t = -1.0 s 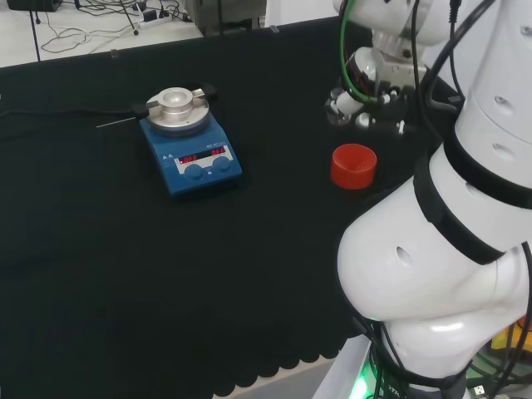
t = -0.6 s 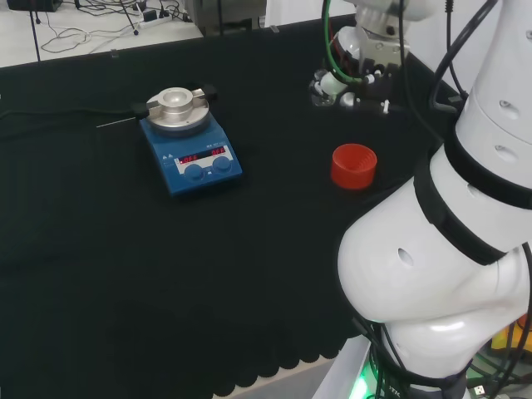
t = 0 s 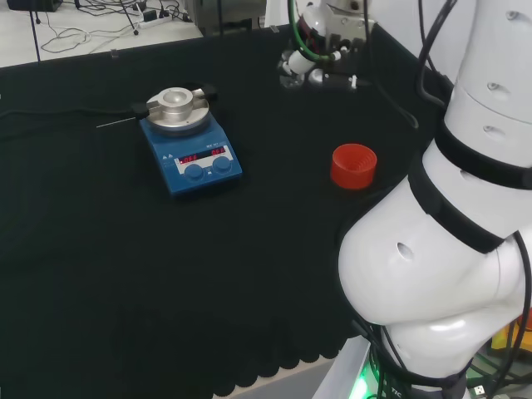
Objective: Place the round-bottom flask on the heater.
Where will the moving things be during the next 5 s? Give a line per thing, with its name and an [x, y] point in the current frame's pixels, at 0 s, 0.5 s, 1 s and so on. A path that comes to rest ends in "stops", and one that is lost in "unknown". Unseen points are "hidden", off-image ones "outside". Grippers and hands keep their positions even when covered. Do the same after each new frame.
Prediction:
clear glass round-bottom flask: [291, 73] [261, 67] [234, 65] [213, 68] [195, 70] [179, 72] [178, 82] [176, 85] [173, 87] stops
robot's hand: [291, 65] [260, 59] [231, 58] [207, 64] [192, 63] [175, 63] [174, 73] [172, 75] [169, 77] [169, 82] [175, 83]

